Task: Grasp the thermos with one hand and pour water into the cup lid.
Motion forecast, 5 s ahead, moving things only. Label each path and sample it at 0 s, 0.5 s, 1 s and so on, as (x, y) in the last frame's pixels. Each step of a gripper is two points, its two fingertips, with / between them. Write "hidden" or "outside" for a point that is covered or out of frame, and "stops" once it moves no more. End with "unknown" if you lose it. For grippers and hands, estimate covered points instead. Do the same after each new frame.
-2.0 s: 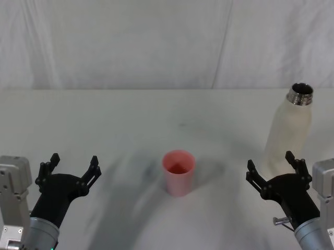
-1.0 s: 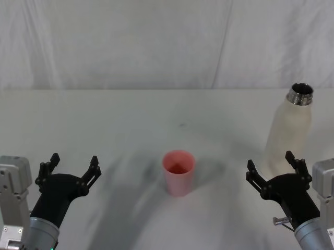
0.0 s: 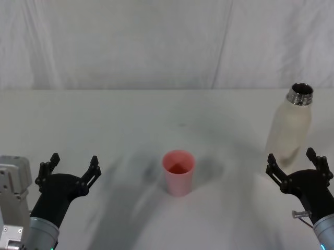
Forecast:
cream thermos bottle: (287, 134) (287, 134) (287, 134) (288, 133) (288, 132) (286, 133) (284, 133) (284, 133) (288, 130) (297, 122) (296, 115)
robot's right gripper: (271, 153)/(307, 148) (273, 147)/(309, 143) (272, 142)/(307, 137) (275, 137)/(309, 133) (273, 134)/(307, 131) (269, 132)/(302, 128) (265, 129)/(298, 125) (266, 129)/(297, 126) (267, 129)/(299, 125) (277, 120)/(311, 116) (277, 115)/(311, 106)

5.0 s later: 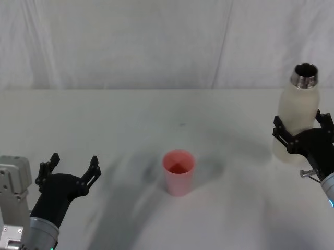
cream thermos bottle: (296, 115) (285, 110) (268, 113) (250, 121) (240, 127) (239, 130) (238, 129) (236, 126) (231, 127) (232, 131) (234, 134)
robot's right gripper: (277, 115)/(311, 106) (266, 115)/(300, 99) (252, 122)/(283, 100) (235, 131)/(260, 105) (227, 140)/(246, 112) (227, 141)/(246, 113) (227, 141)/(246, 113) (225, 137)/(244, 109) (219, 138)/(232, 109) (221, 142)/(231, 113) (224, 145)/(233, 116)

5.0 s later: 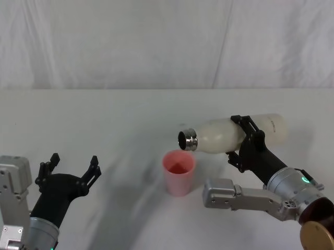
cream thermos bottle: (234, 134) (237, 134) (241, 132) (242, 129) (240, 130) (240, 130) (241, 129) (241, 128) stops
robot's right gripper: (224, 145)/(233, 116) (227, 146)/(235, 117) (232, 144)/(238, 116) (232, 141)/(239, 113) (230, 142)/(236, 113) (230, 142)/(235, 113) (231, 141)/(236, 113) (232, 141)/(236, 112) stops

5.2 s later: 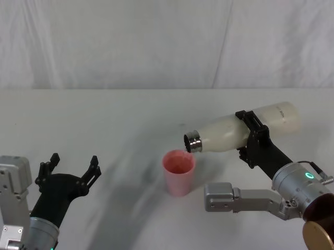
cream thermos bottle: (244, 128) (243, 128) (242, 129) (234, 126) (245, 121) (255, 117) (265, 118) (274, 119) (274, 119) stops
robot's right gripper: (234, 141)/(238, 112) (234, 140)/(238, 112) (231, 140)/(238, 112) (224, 137)/(238, 107) (229, 133)/(252, 106) (239, 127)/(268, 104) (249, 124)/(282, 107) (254, 124)/(288, 111) (254, 124)/(288, 111) (253, 124)/(287, 110) (258, 123)/(292, 110)

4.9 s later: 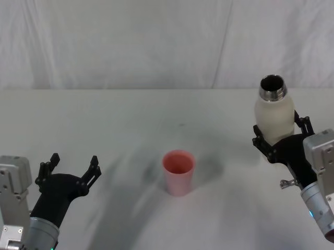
cream thermos bottle: (275, 119) (282, 121) (285, 126) (287, 129) (287, 130) stops
robot's right gripper: (256, 123)/(291, 110) (263, 123)/(297, 113) (266, 127)/(300, 119) (269, 127)/(302, 122) (270, 128)/(302, 124) (268, 129)/(300, 124) (268, 129)/(301, 124) (269, 129)/(302, 124) (268, 129)/(302, 124) stops

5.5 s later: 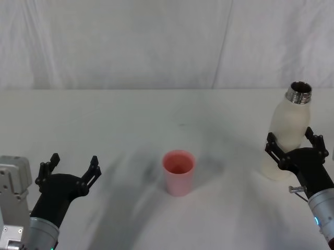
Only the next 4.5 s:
robot's right gripper: (270, 131)/(305, 127) (275, 136)/(310, 132) (271, 149)/(307, 143) (261, 163)/(296, 156) (246, 168)/(280, 159) (234, 167)/(268, 158) stops

